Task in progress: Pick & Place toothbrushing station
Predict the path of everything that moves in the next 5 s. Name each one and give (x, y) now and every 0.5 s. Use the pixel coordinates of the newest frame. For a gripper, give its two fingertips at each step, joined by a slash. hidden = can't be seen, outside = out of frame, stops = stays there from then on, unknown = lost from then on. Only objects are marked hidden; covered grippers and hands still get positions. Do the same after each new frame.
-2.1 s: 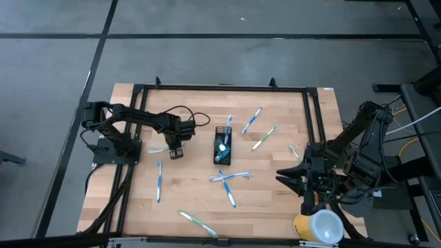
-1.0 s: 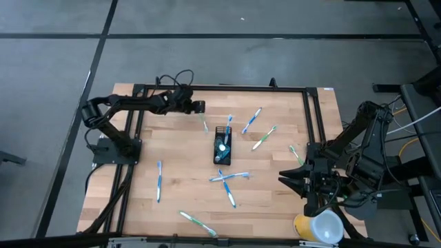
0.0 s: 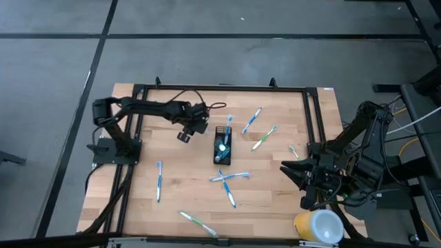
green and white toothbrush: (203, 118) hidden hidden hidden hidden (214, 105) (215, 114) (215, 131) (219, 144) (220, 150) (218, 150)
robot's left gripper: (198, 124)/(195, 130) (206, 125)/(202, 131) (207, 127)/(204, 132) (207, 128)/(207, 129) (209, 110)/(209, 110) (218, 95)/(218, 95) (224, 109)/(224, 109) (219, 123)/(219, 123) (224, 140)/(224, 140) (221, 145)/(221, 145) (216, 144)/(216, 144)
robot's right gripper: (280, 168)/(282, 163) (280, 168)/(282, 163) (279, 169)/(281, 164) (279, 169)/(281, 164) (279, 170)/(280, 165) (279, 170)/(280, 165) (280, 174)/(282, 169) (281, 175)/(282, 170) (280, 180)/(281, 174) (278, 182)/(279, 177) (279, 179)/(280, 173)

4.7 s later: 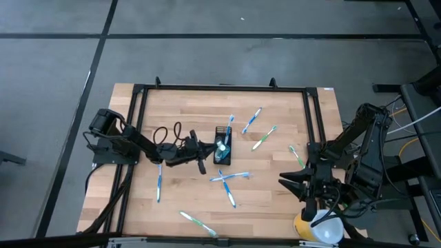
blue and white toothbrush: (159, 181) (159, 181) (159, 181) (159, 181) (159, 181) (159, 181) (159, 181) (160, 181) (164, 180) (176, 168) (199, 141)
robot's left gripper: (219, 145)/(219, 145) (216, 142)/(216, 143) (213, 139)/(215, 145) (190, 150)/(192, 155) (154, 161)/(157, 162) (154, 163)/(160, 164) (155, 162)/(162, 163) (156, 162)/(162, 163) (167, 162)/(167, 162) (185, 153)/(185, 153) (208, 113)/(208, 113)

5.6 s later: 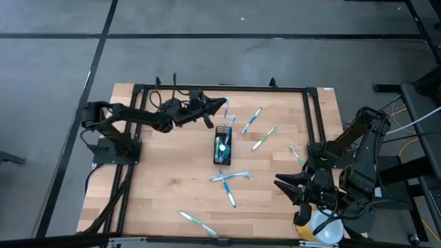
blue and white toothbrush: (226, 109) (226, 114) (226, 120) (225, 125) (226, 130) (226, 134) stops
green and white toothbrush: (198, 223) (198, 223) (198, 223) (198, 223) (198, 223) (198, 223) (198, 223) (198, 223) (198, 223) (197, 221) (195, 211)
robot's left gripper: (227, 99)/(227, 99) (228, 108)/(228, 109) (220, 112)/(220, 113) (221, 114)/(223, 116) (217, 119)/(219, 125) (191, 183)/(190, 187) (204, 218)/(202, 222) (207, 226)/(204, 229) (209, 223)/(207, 225) (203, 223)/(202, 224) (204, 206)/(204, 206)
robot's right gripper: (274, 181)/(276, 175) (275, 179)/(276, 174) (271, 175)/(273, 170) (268, 176)/(269, 171) (270, 181)/(272, 175) (271, 179)/(272, 174) (270, 181)/(271, 176) (271, 188)/(272, 183) (278, 190)/(279, 184) (281, 186)/(282, 181) (281, 183)/(282, 178)

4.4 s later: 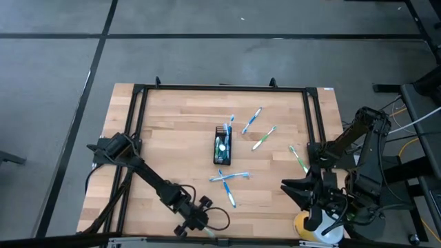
green and white toothbrush: (198, 223) (196, 213) (194, 204) (195, 202) (196, 201) (201, 190) (213, 164) (219, 147) (225, 143) (229, 148) (228, 151)
robot's left gripper: (204, 224)/(202, 226) (203, 208)/(203, 209) (203, 200)/(202, 204) (207, 199)/(205, 205) (208, 200)/(207, 204) (209, 199)/(209, 199) (221, 165)/(221, 165) (228, 134)/(228, 134) (231, 134)/(231, 134) (235, 139)/(235, 139) (235, 144)/(235, 145)

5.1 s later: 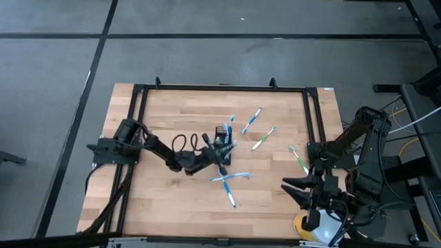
robot's left gripper: (234, 144)/(235, 146) (220, 150)/(224, 155) (226, 155)/(227, 158) (227, 164)/(228, 165) (220, 154)/(220, 154) (221, 150)/(221, 150) (221, 146)/(221, 146) (221, 152)/(222, 152) (212, 176)/(212, 177) (221, 178)/(221, 181) (218, 178)/(218, 182)
robot's right gripper: (281, 186)/(283, 180) (281, 187)/(282, 181) (281, 186)/(283, 180) (287, 182)/(288, 176) (288, 181)/(289, 176) (289, 182)/(290, 177) (292, 182)/(292, 176) (292, 180)/(293, 174) (293, 179)/(294, 173) (293, 180)/(294, 174) (295, 182)/(296, 176)

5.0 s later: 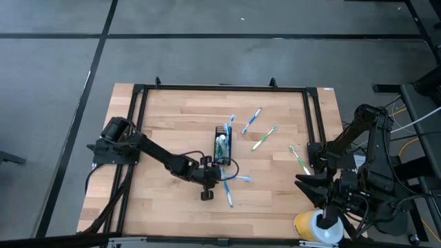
light blue and white toothbrush: (230, 178) (230, 178) (229, 178) (228, 179) (231, 178) (236, 169) (239, 145) (242, 145) (245, 146) (246, 145) (247, 125)
robot's left gripper: (218, 178)/(218, 182) (219, 174)/(219, 178) (218, 172)/(218, 176) (216, 177)/(216, 177) (216, 182)/(216, 182) (221, 175)/(221, 175) (228, 153)/(228, 153) (233, 155)/(233, 155) (234, 160)/(234, 160) (233, 159)/(233, 159) (205, 128)/(207, 131)
robot's right gripper: (295, 182)/(296, 176) (295, 182)/(296, 176) (295, 181)/(296, 176) (295, 182)/(296, 176) (295, 182)/(296, 176) (295, 181)/(296, 176) (277, 173)/(278, 167) (255, 153)/(258, 147) (244, 141)/(251, 132) (243, 134)/(244, 133) (241, 119)/(242, 118)

